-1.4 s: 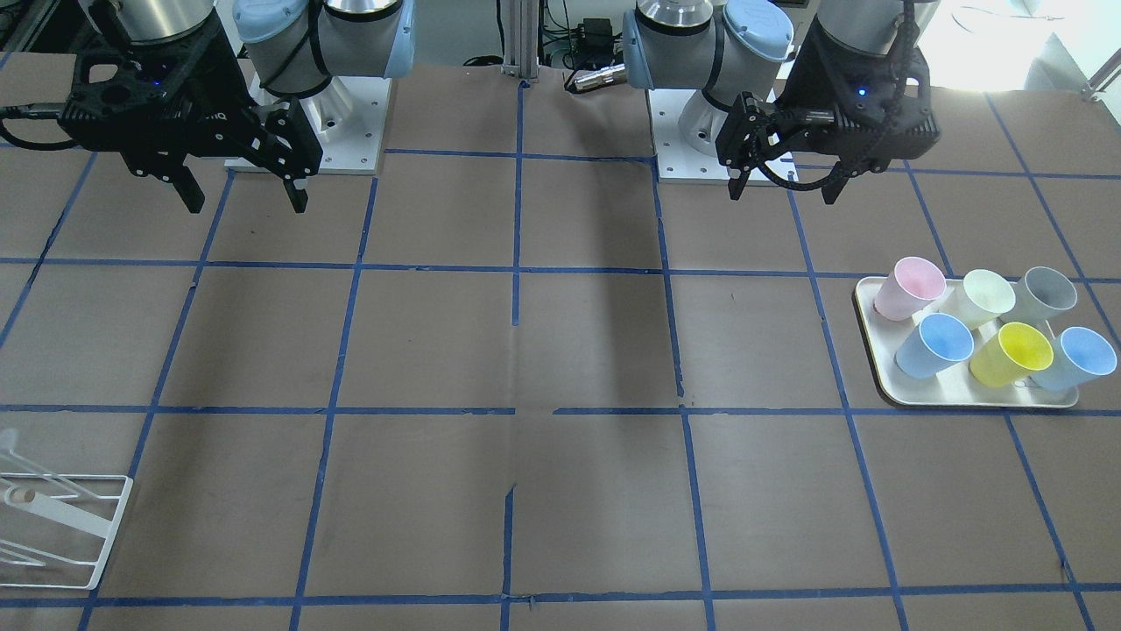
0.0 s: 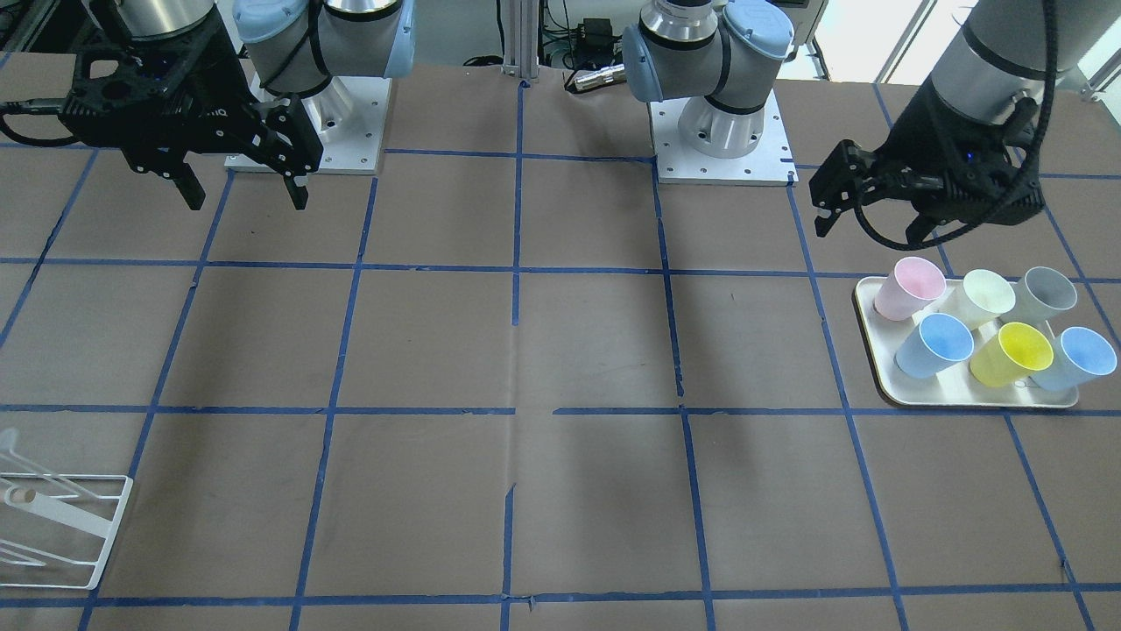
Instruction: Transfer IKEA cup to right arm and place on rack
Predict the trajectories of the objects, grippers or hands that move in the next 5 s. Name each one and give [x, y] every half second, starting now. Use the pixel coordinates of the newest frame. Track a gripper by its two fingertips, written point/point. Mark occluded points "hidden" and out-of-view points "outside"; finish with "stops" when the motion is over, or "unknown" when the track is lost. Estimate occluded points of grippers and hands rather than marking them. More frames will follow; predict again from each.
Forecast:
grey plastic cup: [1040, 296] [1040, 296] [1040, 296] [1040, 296] [1040, 296] [1040, 296] [1040, 296] [1039, 296] [1035, 294] [1043, 285] [1078, 261]
robot's left gripper: [905, 240]/[822, 231] [974, 244]/[900, 234] [1012, 255]/[947, 252] [1075, 256]/[1012, 248] [1112, 272]/[1054, 263] outside/[1067, 283] [1108, 303]/[1054, 291] [1092, 306]/[1042, 294] [1062, 304]/[1039, 299] [1052, 297]/[1050, 297] [1103, 273]/[1102, 273]

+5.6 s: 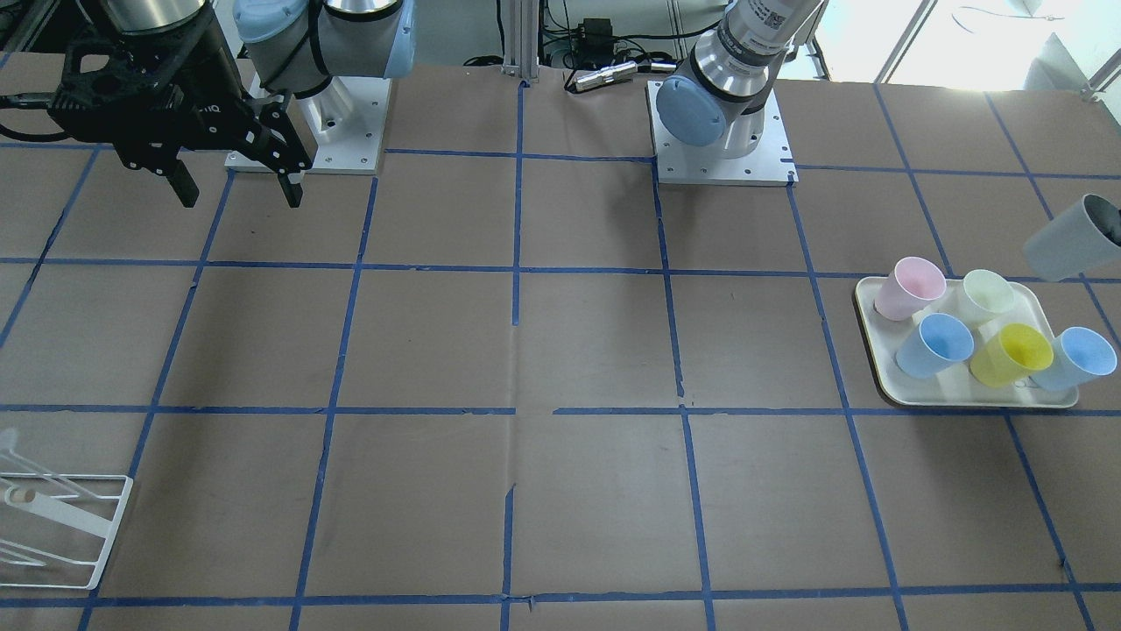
grey plastic cup: [1074, 238] [885, 258] [725, 229] [571, 191] [456, 158] [357, 127] [348, 118] [340, 108] [333, 100] stops
robot's left gripper: [1082, 253]/[1080, 252] [886, 276]/[885, 275] [765, 247]/[765, 246] [585, 207]/[584, 205] [434, 175]/[434, 173] [361, 151]/[361, 149] [346, 131]/[345, 129] stops
robot's right gripper: [294, 205]/[199, 205] [279, 194]/[184, 193] [239, 174]/[148, 173] [180, 162]/[104, 164] [112, 140]/[80, 150] [134, 78]/[148, 98] [163, 49]/[194, 68] [234, 55]/[257, 76] [311, 70]/[321, 92] [307, 84]/[324, 108] [300, 87]/[320, 115]

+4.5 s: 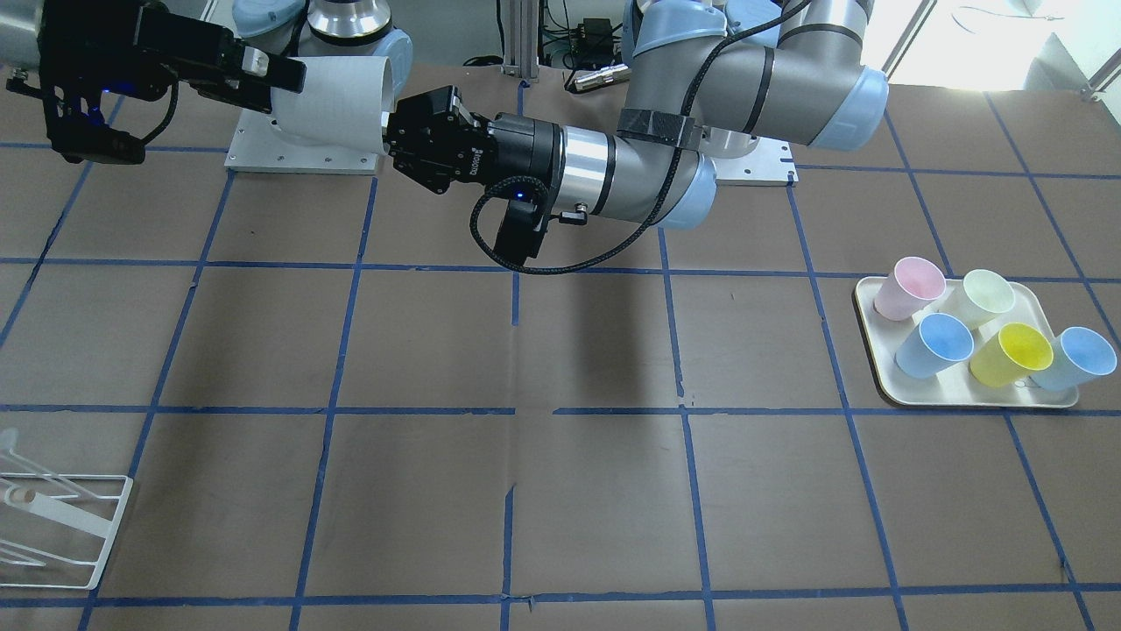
grey plastic cup: [333, 100] [333, 100] [333, 100] [333, 102] [338, 102] [326, 104] [313, 107] [256, 149] [195, 194] [114, 228] [43, 277]
robot's left gripper: [339, 126]/[339, 124] [339, 126]/[339, 124] [339, 126]/[339, 124] [339, 127]/[339, 124] [340, 132]/[338, 113] [344, 128]/[341, 99] [352, 136]/[348, 102] [353, 136]/[349, 102] [373, 140]/[369, 103] [493, 188]/[481, 153] [623, 251]/[594, 228]
robot's right gripper: [308, 84]/[324, 107] [300, 87]/[320, 115] [304, 94]/[320, 119] [308, 102]/[320, 123] [306, 102]/[318, 122] [305, 103]/[316, 122] [282, 114]/[291, 133] [227, 150]/[229, 166] [184, 203]/[171, 213] [101, 242]/[61, 244] [13, 289]/outside

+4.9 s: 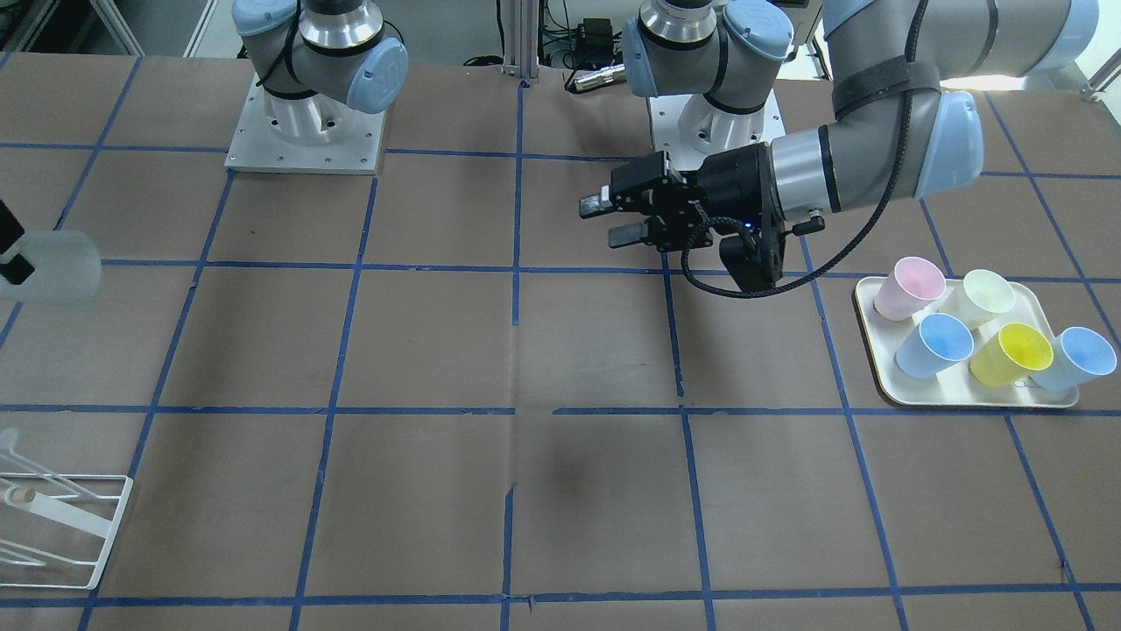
grey plastic cup: [46, 268] [30, 326] [15, 384] [3, 438] [13, 448] [22, 452] [31, 455] stops
robot's left gripper: [601, 237]/[577, 211] [737, 299]/[674, 289] [798, 272]/[713, 269] [815, 251]/[728, 250] [820, 244]/[733, 242] [811, 240]/[724, 235] [810, 236]/[723, 231] [827, 232]/[738, 229] [827, 222]/[739, 219] stops
robot's right gripper: [28, 276]/outside outside outside outside outside outside outside [26, 343]/outside [24, 244]/outside [52, 207]/outside [172, 201]/[74, 199]

